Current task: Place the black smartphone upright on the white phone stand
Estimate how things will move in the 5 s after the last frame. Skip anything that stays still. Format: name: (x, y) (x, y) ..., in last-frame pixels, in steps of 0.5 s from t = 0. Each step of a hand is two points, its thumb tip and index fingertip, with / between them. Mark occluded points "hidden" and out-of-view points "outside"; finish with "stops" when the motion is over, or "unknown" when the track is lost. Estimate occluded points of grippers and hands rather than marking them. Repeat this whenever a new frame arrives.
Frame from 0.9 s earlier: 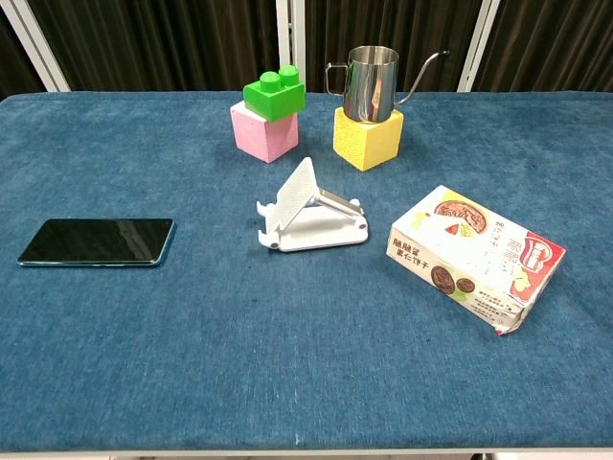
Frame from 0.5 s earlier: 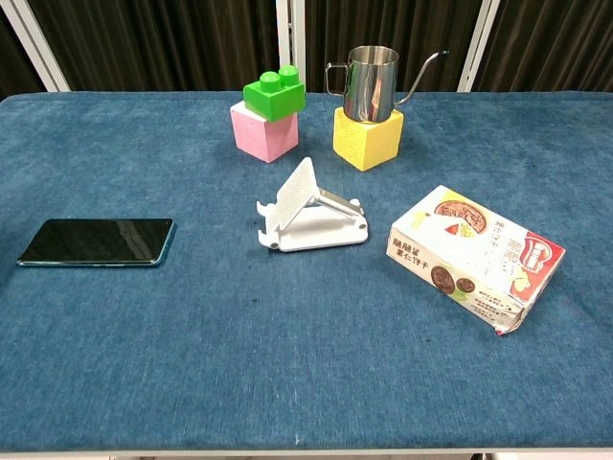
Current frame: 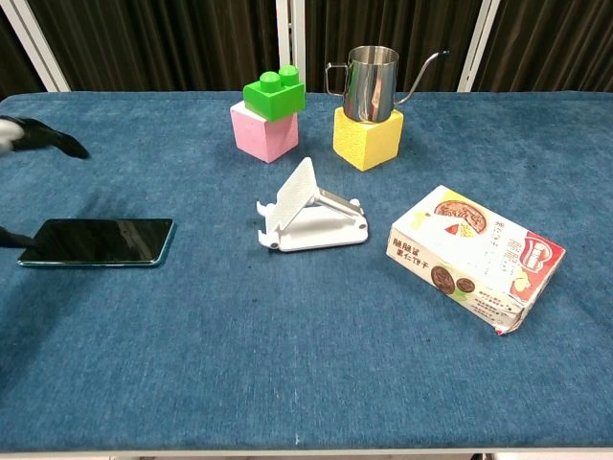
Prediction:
black smartphone: (99, 242) (99, 242) (99, 242) (106, 223) (110, 209) (181, 126) (262, 133) (289, 147) (296, 157) (299, 166) (303, 170)
five-fingered robot hand: (34, 242)/(88, 156) (84, 270)/(127, 196) (105, 273)/(128, 216) (114, 251)/(129, 199) (118, 236)/(133, 186) (186, 152)/(203, 99) (272, 156)/(269, 103) (305, 165)/(292, 116) (314, 174)/(299, 126) (317, 186)/(304, 138) (317, 191)/(302, 127)

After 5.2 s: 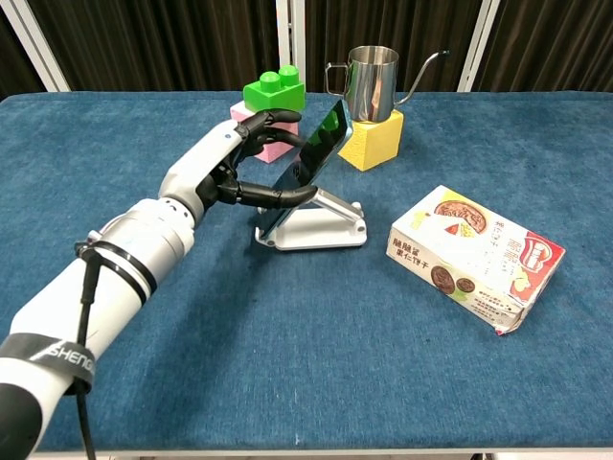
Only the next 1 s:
five-fingered robot hand: (316, 191)/(300, 117) (205, 178)/(201, 90) outside

